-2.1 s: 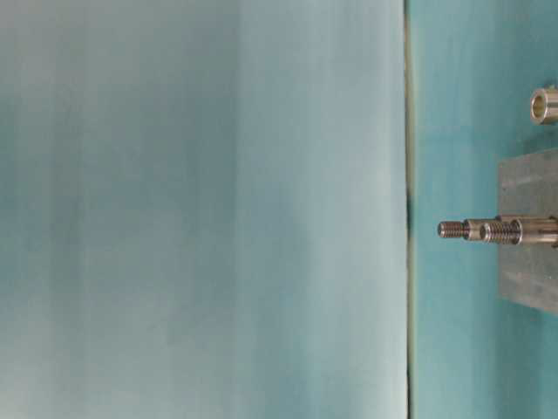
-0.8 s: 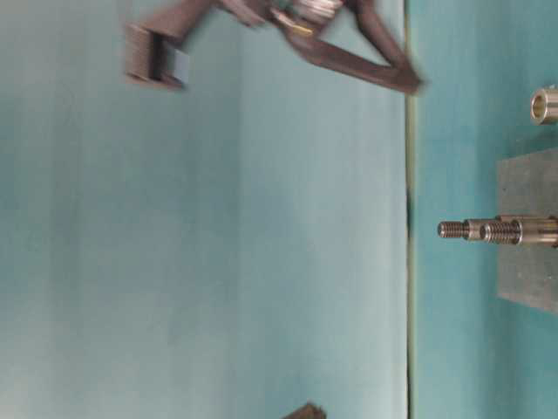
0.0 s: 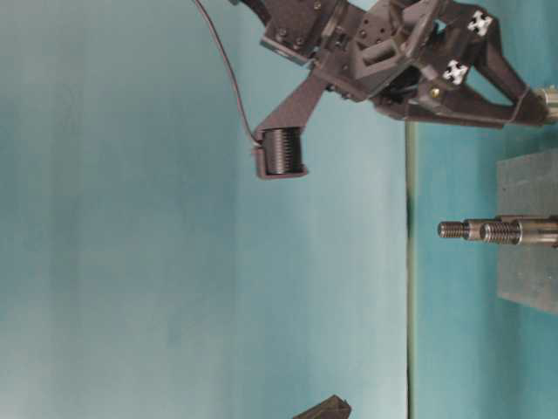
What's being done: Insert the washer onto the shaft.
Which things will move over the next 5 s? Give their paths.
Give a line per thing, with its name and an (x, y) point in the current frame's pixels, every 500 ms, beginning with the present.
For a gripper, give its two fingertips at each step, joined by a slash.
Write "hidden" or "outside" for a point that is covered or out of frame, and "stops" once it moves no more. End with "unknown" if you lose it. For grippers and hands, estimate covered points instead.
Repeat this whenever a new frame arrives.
small brass washer: (547, 106) (547, 106) (547, 106) (506, 117) (399, 202) (409, 225) (443, 228) (456, 230) (491, 230) stops
robot's left gripper: outside outside outside outside (277, 414)/(277, 415) (278, 410)/(279, 411) (273, 402)/(274, 404) (273, 402)/(274, 403) (270, 398)/(271, 399) (271, 398)/(272, 399) (281, 391)/(281, 392)
robot's right gripper: (543, 126)/(495, 129) outside/(517, 119) outside/(542, 111) (510, 126)/(491, 129) (401, 207)/(388, 205) (413, 235)/(400, 231) (452, 240)/(435, 236) (456, 240)/(440, 236) (471, 239)/(428, 227) (482, 169)/(437, 169) outside/(524, 86)

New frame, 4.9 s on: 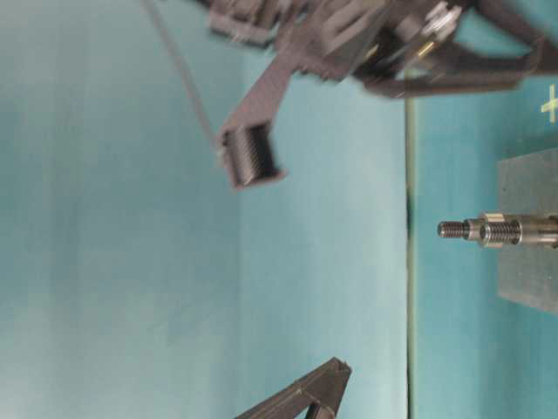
large brass washer: hidden hidden hidden hidden (467, 161) (475, 216) (480, 230) (484, 230) (512, 231) (540, 232) (546, 232)
robot's left gripper: (280, 392)/(280, 394) (291, 384)/(292, 385) (297, 380)/(298, 381) (300, 378)/(300, 379) (305, 378)/(306, 379) stops
robot's right gripper: outside/(515, 89) outside outside outside (492, 158)/(473, 158) (480, 231)/(459, 231) (494, 241)/(471, 240) (499, 237)/(476, 236) (522, 241)/(461, 237) outside/(509, 237) (556, 241)/(511, 239)

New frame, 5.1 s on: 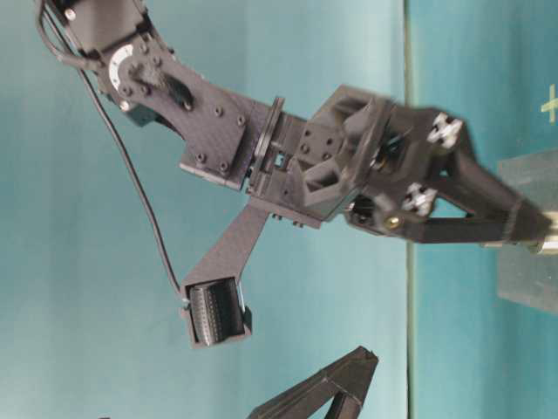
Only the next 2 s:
robot's left gripper: (306, 381)/(307, 382) (307, 382)/(307, 383) (287, 390)/(287, 391) (261, 404)/(261, 406) outside
robot's right gripper: (549, 241)/(506, 237) (494, 190)/(453, 193) (378, 132)/(354, 146) (314, 68)/(305, 93) outside/(291, 25)

